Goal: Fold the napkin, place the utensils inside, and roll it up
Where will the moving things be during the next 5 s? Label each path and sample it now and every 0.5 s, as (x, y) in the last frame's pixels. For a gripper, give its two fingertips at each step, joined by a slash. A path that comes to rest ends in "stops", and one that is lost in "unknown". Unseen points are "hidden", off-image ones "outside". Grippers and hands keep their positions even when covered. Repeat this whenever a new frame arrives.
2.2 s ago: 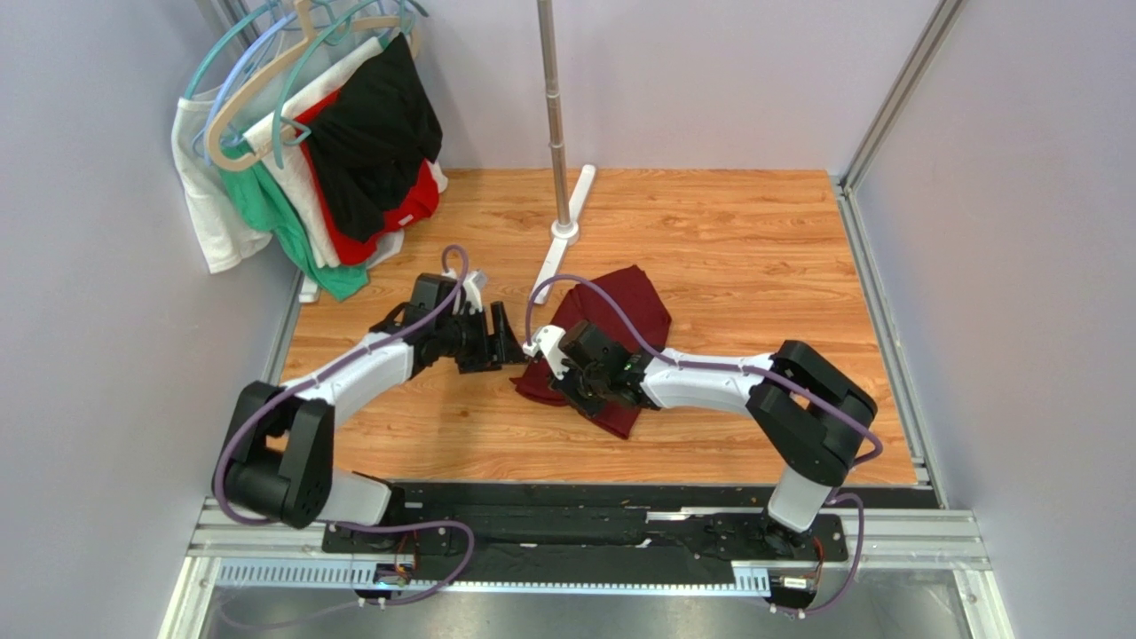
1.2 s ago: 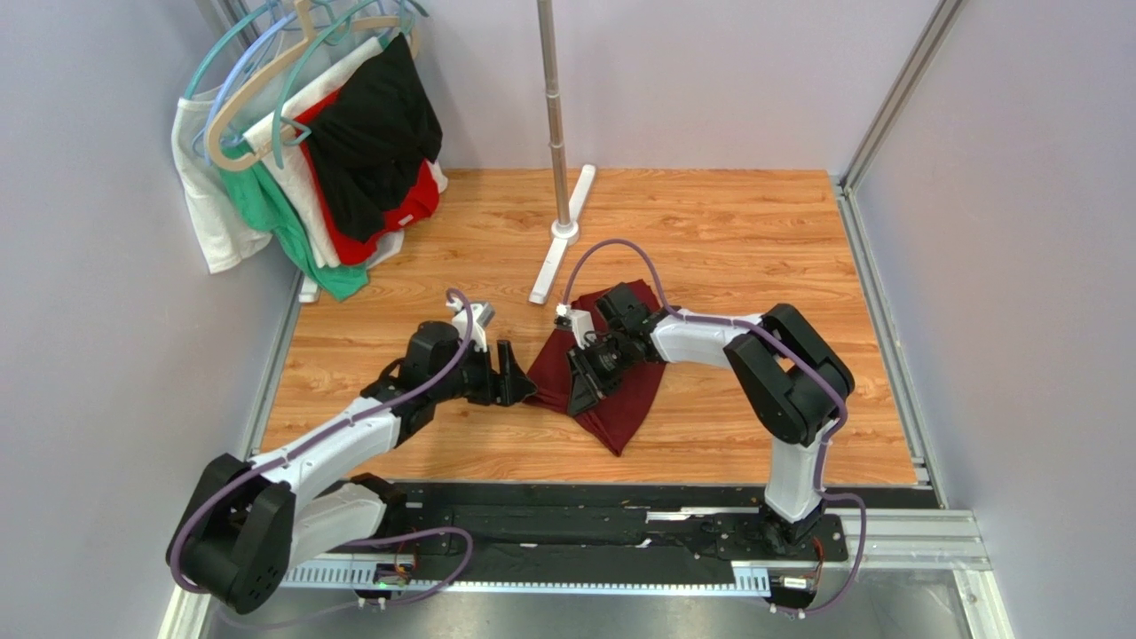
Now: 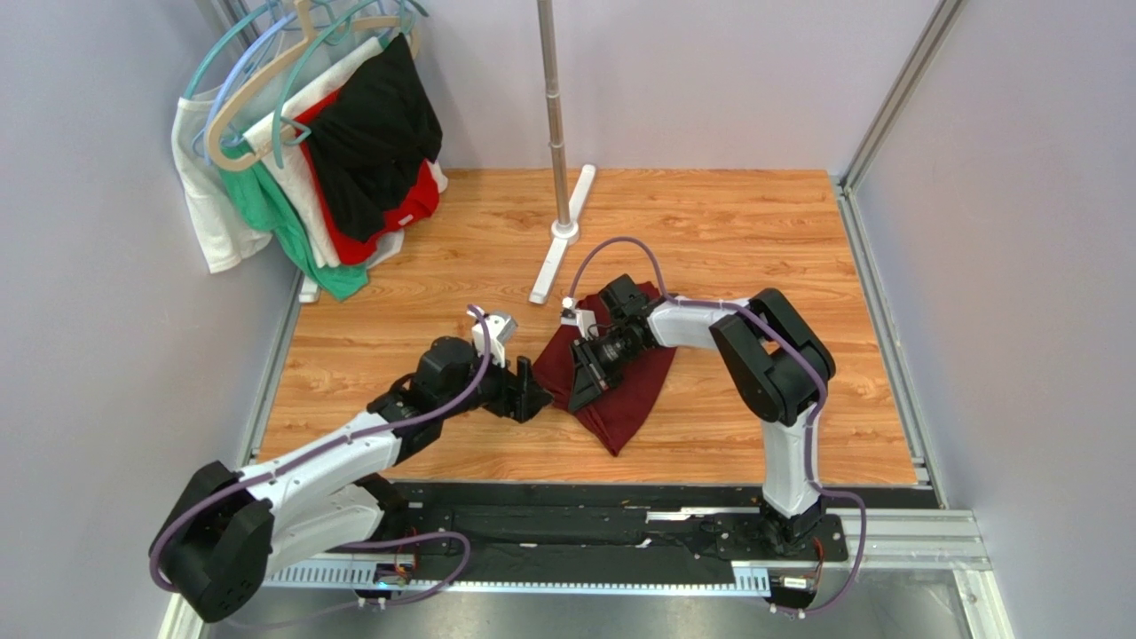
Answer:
dark red napkin: (609, 366) (624, 371) (634, 374) stops
robot's left gripper: (522, 381)/(550, 394) (558, 367)/(577, 395) (587, 390)/(596, 420) (590, 404)/(599, 434) (589, 421)/(595, 439) (588, 428)/(589, 432) (590, 428)/(590, 428) (586, 429)/(586, 429) stops
robot's right gripper: (571, 407)/(572, 407) (587, 417)/(588, 416) (596, 421)/(597, 421) (601, 418)/(601, 418) (602, 417)/(602, 417) (602, 415)/(603, 415) (602, 414)/(603, 414) (603, 406)/(610, 409) (613, 395)/(640, 389) (597, 435)/(638, 404) (597, 442)/(638, 410)

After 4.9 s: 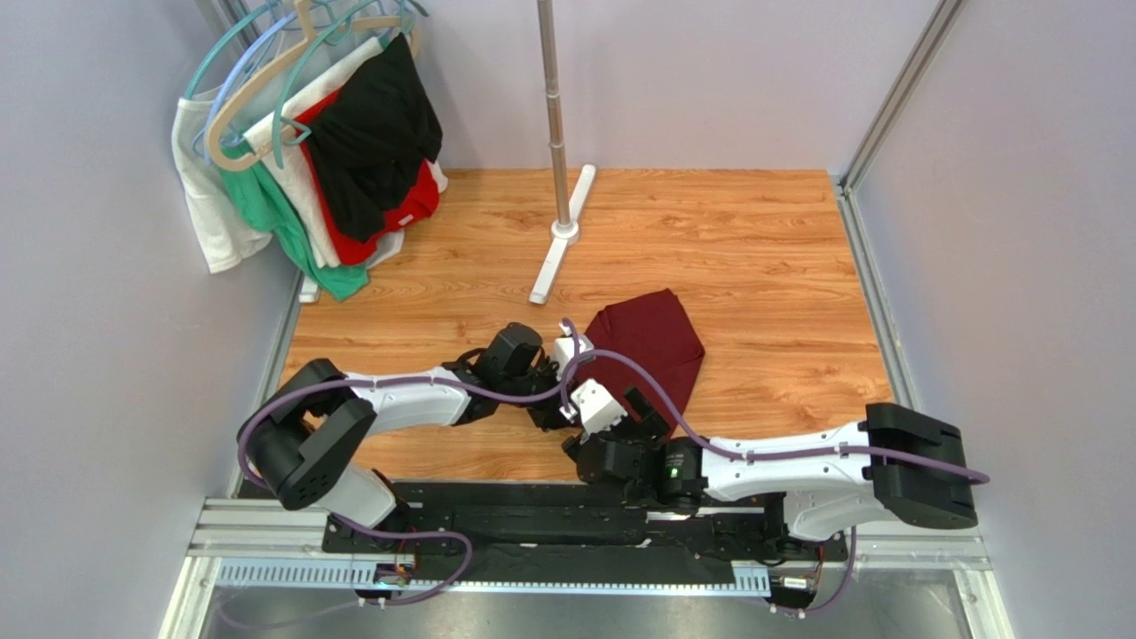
robot's left gripper: (582, 422)/(582, 422) (579, 429)/(579, 429) (578, 429)/(579, 429) (579, 427)/(579, 427) (578, 427)/(580, 429) (559, 397)/(580, 414) (521, 377)/(548, 390) (554, 382)/(573, 406) (609, 388)/(617, 417) (609, 412)/(615, 442) (602, 403)/(611, 434)
robot's right gripper: (596, 442)/(636, 409) (606, 444)/(645, 414) (599, 456)/(622, 429) (599, 456)/(615, 436) (601, 441)/(603, 439) (602, 438)/(602, 438) (613, 434)/(613, 434) stops

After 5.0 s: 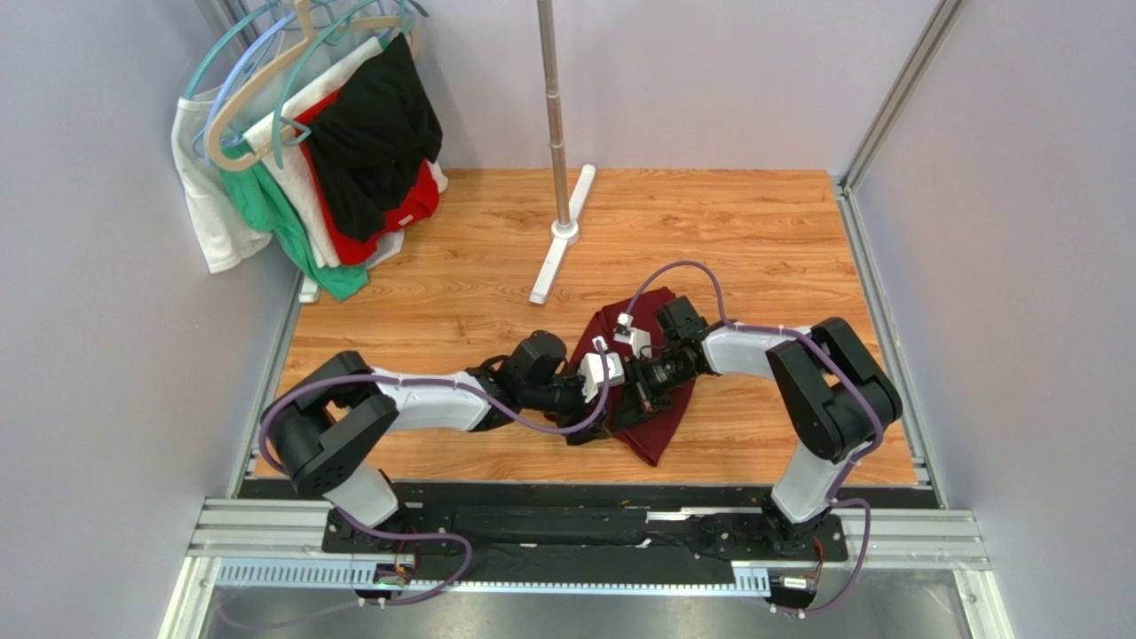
dark red napkin: (632, 375) (632, 375) (632, 375) (634, 373) (625, 376) (617, 380) (615, 383) (625, 389) (627, 393) (639, 397) (651, 402)
robot's left gripper: (603, 404)/(611, 435) (602, 411)/(608, 430) (608, 421)/(608, 421) (614, 422)/(614, 422) (602, 425)/(602, 425) (592, 433)/(592, 433) (590, 435)/(590, 435) (585, 426)/(587, 428) (576, 382)/(589, 392) (573, 372)/(584, 385) (557, 378)/(570, 394)
robot's right gripper: (613, 427)/(613, 427) (613, 427)/(613, 427) (614, 424)/(614, 424) (629, 409)/(648, 408) (621, 445)/(651, 426) (617, 449)/(643, 425) (607, 453)/(619, 439) (598, 448)/(599, 447) (596, 449)/(597, 448) (601, 446)/(602, 446) (608, 443)/(608, 443)

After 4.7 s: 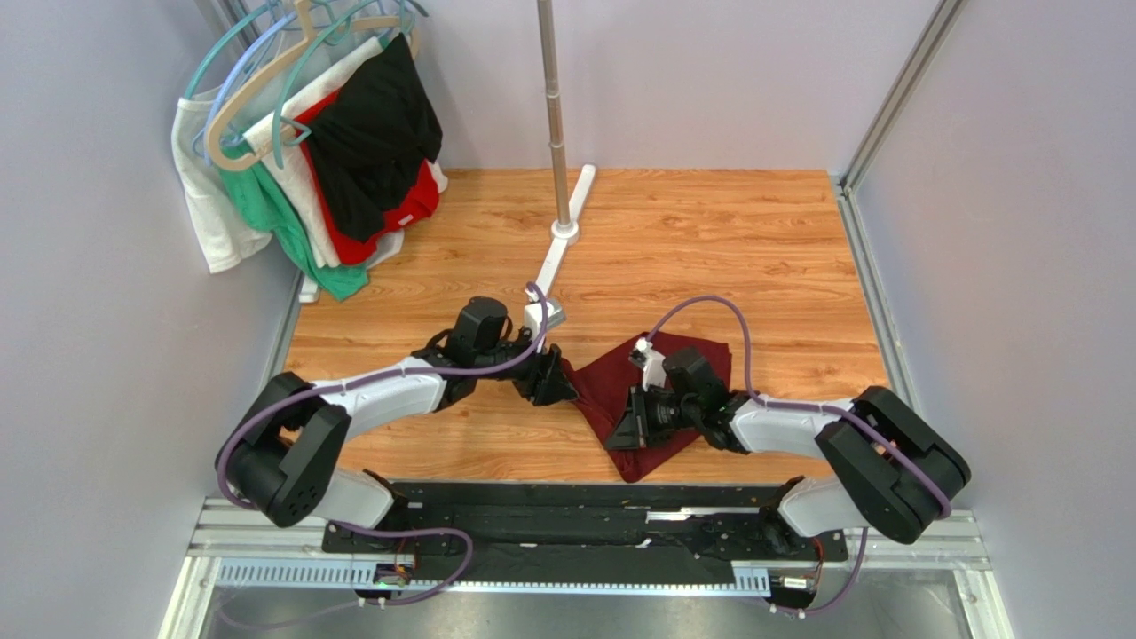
dark red napkin: (650, 401) (653, 403) (651, 404) (650, 405) (651, 406) (651, 406) (625, 388) (615, 382) (620, 384) stops
robot's left gripper: (565, 379)/(577, 393) (554, 364)/(567, 382) (585, 332)/(595, 350) (600, 348)/(611, 362) (606, 353)/(620, 365) (625, 372)/(625, 372) (584, 366)/(584, 366) (548, 355)/(568, 364) (537, 350)/(559, 367) (561, 359)/(574, 382) (583, 375)/(591, 402)

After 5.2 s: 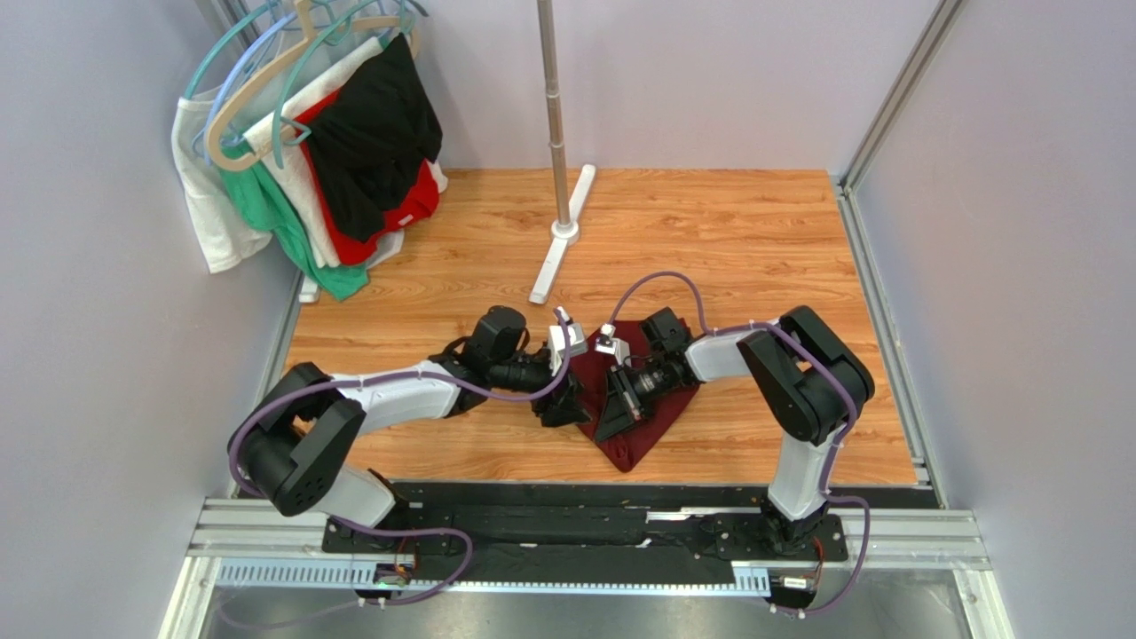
robot's left gripper: (583, 390)/(591, 417) (586, 392)/(594, 418) (593, 412)/(594, 416) (601, 411)/(602, 412) (608, 410)/(608, 411) (605, 409)/(605, 410) stops
robot's right gripper: (596, 438)/(596, 438) (596, 438)/(597, 438) (598, 437)/(598, 437) (609, 426)/(624, 426) (656, 391)/(680, 387) (597, 450)/(618, 426) (598, 452)/(611, 436) (602, 455)/(620, 436) (606, 448)/(625, 428) (607, 445)/(626, 423) (607, 437)/(626, 417)

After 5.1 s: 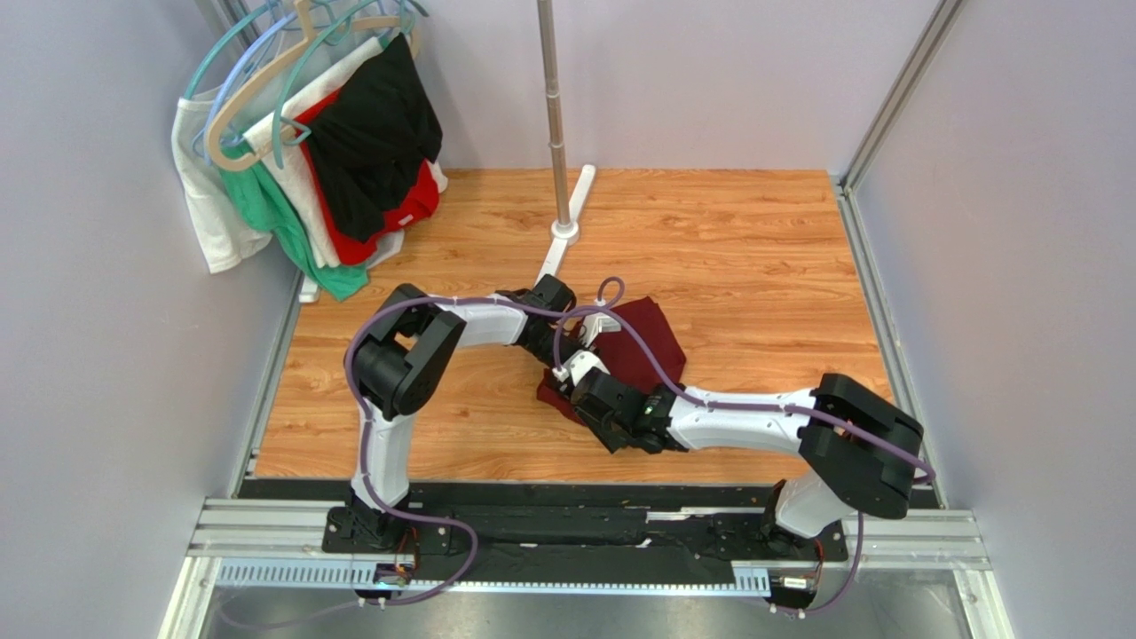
dark red napkin: (618, 369) (625, 376) (628, 380) (628, 380) (628, 380) (628, 380) (628, 380) (626, 382) (615, 388) (601, 396) (600, 396)
robot's left gripper: (595, 410)/(595, 410) (586, 388)/(595, 394) (549, 308)/(568, 316) (535, 348)/(546, 359) (549, 363)/(556, 378) (554, 363)/(562, 377) (567, 361)/(567, 361) (567, 366)/(567, 366) (544, 331)/(566, 342) (529, 360)/(553, 374) (526, 372)/(551, 384)
robot's right gripper: (606, 433)/(618, 421) (601, 431)/(604, 429) (601, 432)/(604, 429) (600, 432)/(603, 430) (600, 433)/(603, 430) (600, 433)/(603, 430) (600, 433)/(603, 430) (596, 433)/(600, 430) (583, 444)/(586, 442) stops

